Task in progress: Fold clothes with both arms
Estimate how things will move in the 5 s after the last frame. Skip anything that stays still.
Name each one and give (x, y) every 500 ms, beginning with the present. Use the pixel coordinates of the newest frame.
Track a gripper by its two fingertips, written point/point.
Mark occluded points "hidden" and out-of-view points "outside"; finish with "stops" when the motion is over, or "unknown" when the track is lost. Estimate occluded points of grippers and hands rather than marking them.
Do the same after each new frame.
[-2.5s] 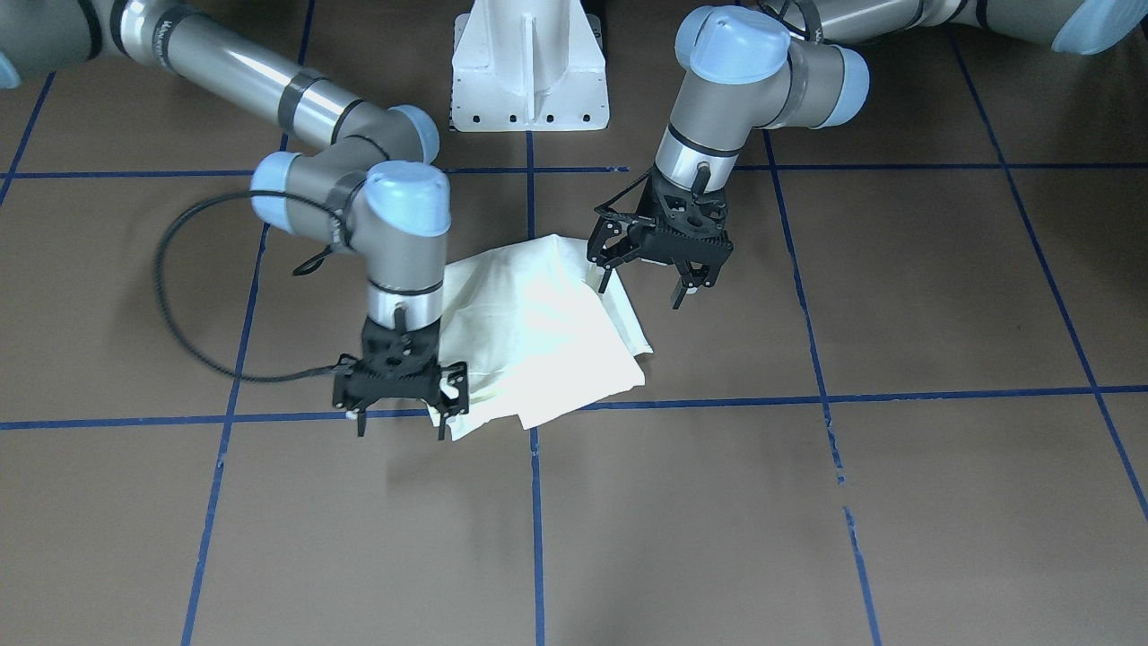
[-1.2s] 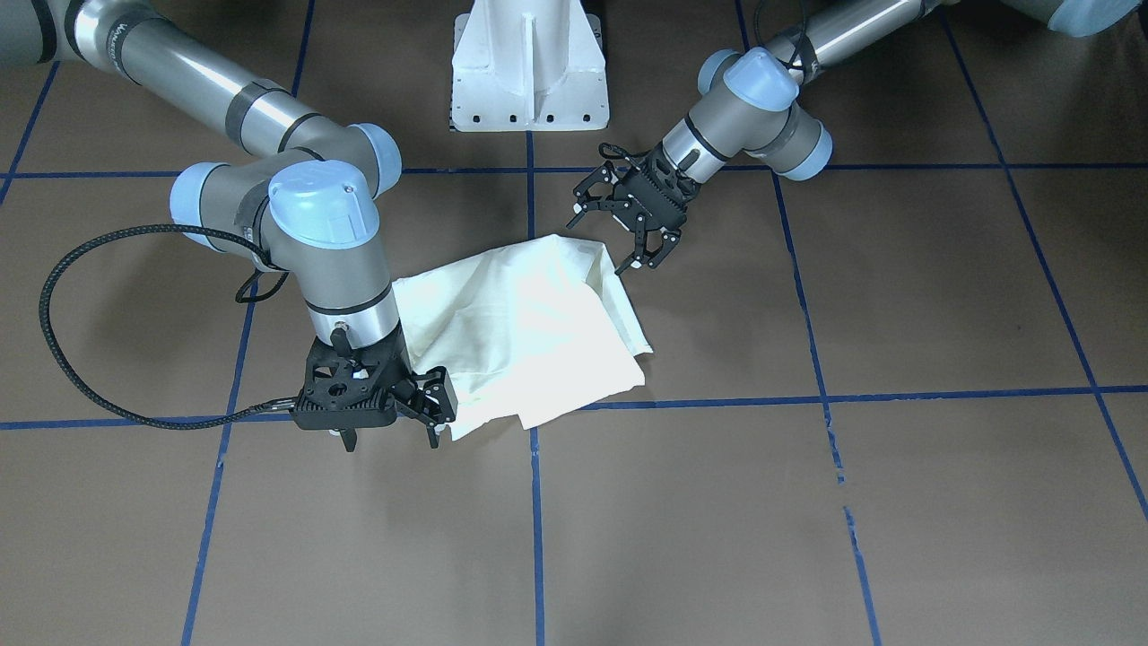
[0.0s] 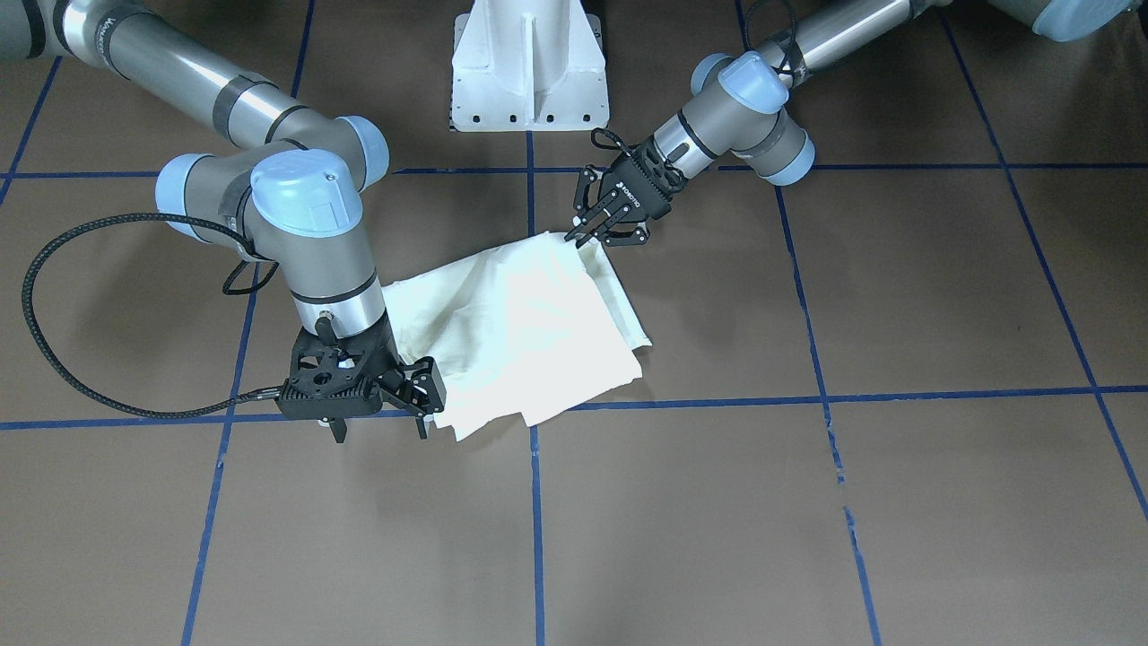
robot's left gripper: (574, 250)/(563, 238) (573, 241)/(572, 240) (596, 236)/(595, 235) (607, 230)/(606, 229) (617, 220)/(592, 183) (592, 226)/(553, 182) (597, 242)/(557, 211) (597, 240)/(558, 212) (597, 239)/(558, 212) (587, 215)/(544, 182) (654, 215)/(593, 185)
robot's right gripper: (423, 433)/(347, 437) (419, 432)/(344, 436) (418, 432)/(343, 436) (417, 433)/(342, 437) (417, 434)/(342, 437) (418, 433)/(343, 437) (418, 434)/(343, 437) (417, 435)/(341, 438) (415, 435)/(340, 438) (399, 434)/(321, 438) (255, 414)/(167, 426)

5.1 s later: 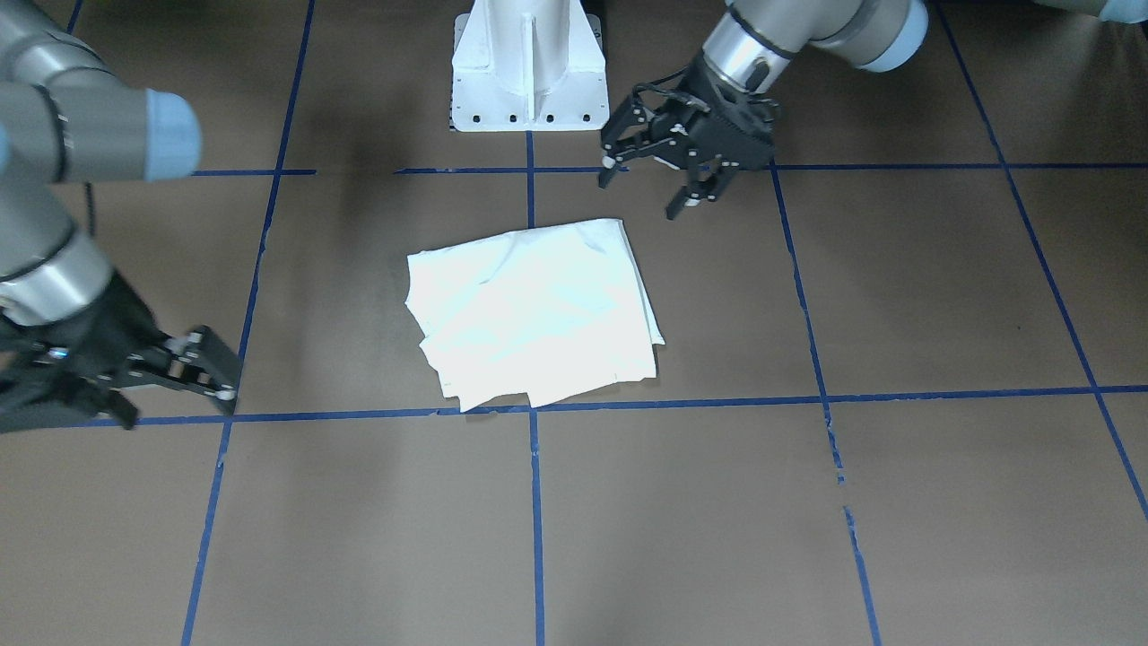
robot's left gripper: (668, 218)/(606, 188) (870, 267)/(786, 235) outside outside outside outside outside outside stops
robot's right gripper: (230, 409)/(139, 422) outside outside outside outside outside outside outside outside stops

